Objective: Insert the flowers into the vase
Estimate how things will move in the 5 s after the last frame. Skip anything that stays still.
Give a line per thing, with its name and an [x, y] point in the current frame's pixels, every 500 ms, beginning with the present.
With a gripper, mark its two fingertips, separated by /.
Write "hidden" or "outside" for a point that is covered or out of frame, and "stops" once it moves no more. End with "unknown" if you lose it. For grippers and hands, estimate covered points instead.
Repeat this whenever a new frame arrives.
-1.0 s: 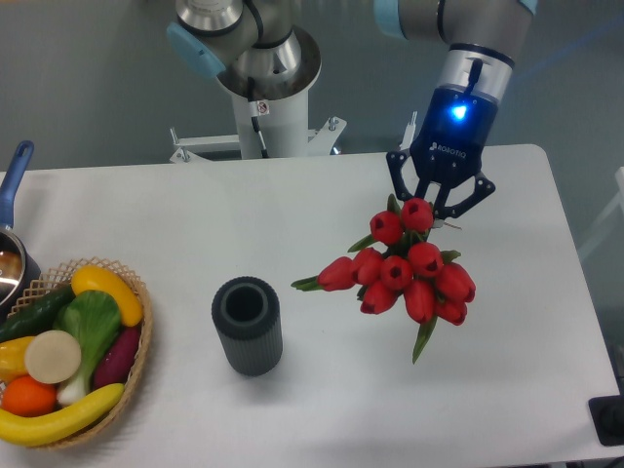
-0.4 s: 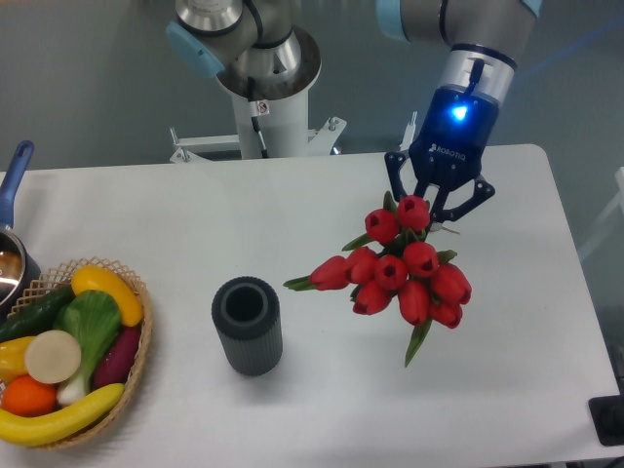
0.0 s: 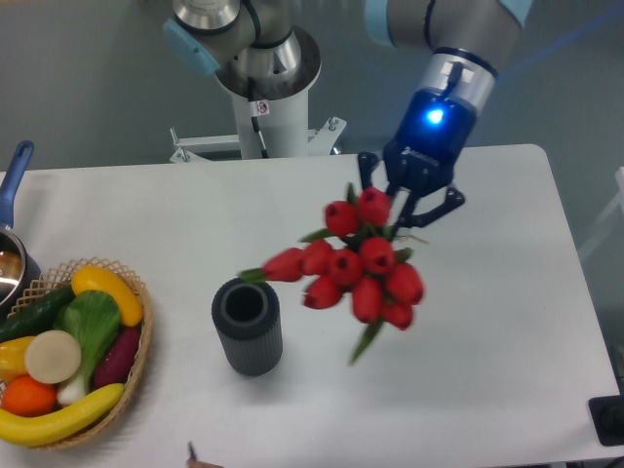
red tulip bouquet: [355, 262] [224, 242] [152, 229] [145, 230] [147, 228] [164, 245] [196, 282] [207, 307] [218, 317] [223, 317] [224, 317]
gripper: [387, 253]/[371, 246] [283, 255]/[270, 244] [198, 271]/[189, 258] [196, 276]/[187, 263] [194, 267]/[185, 254] [209, 278]/[201, 265] [231, 306]/[222, 293] [241, 317]/[230, 303] [244, 321]/[228, 297] [272, 325]/[234, 274] [368, 291]/[316, 253]

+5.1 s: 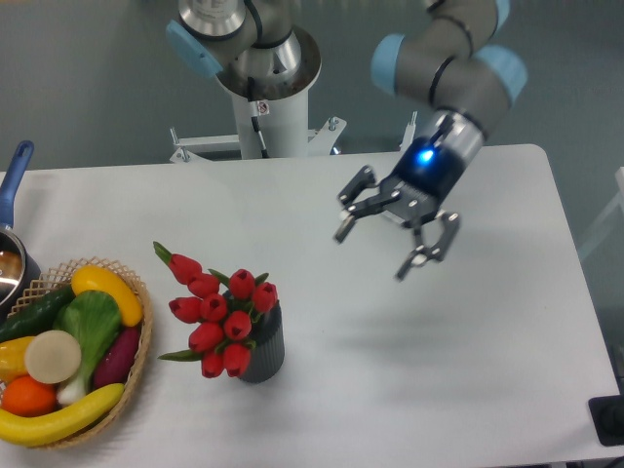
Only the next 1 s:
gripper: [395, 277]/[339, 242] [531, 220]/[460, 206] [579, 164]/[509, 158]

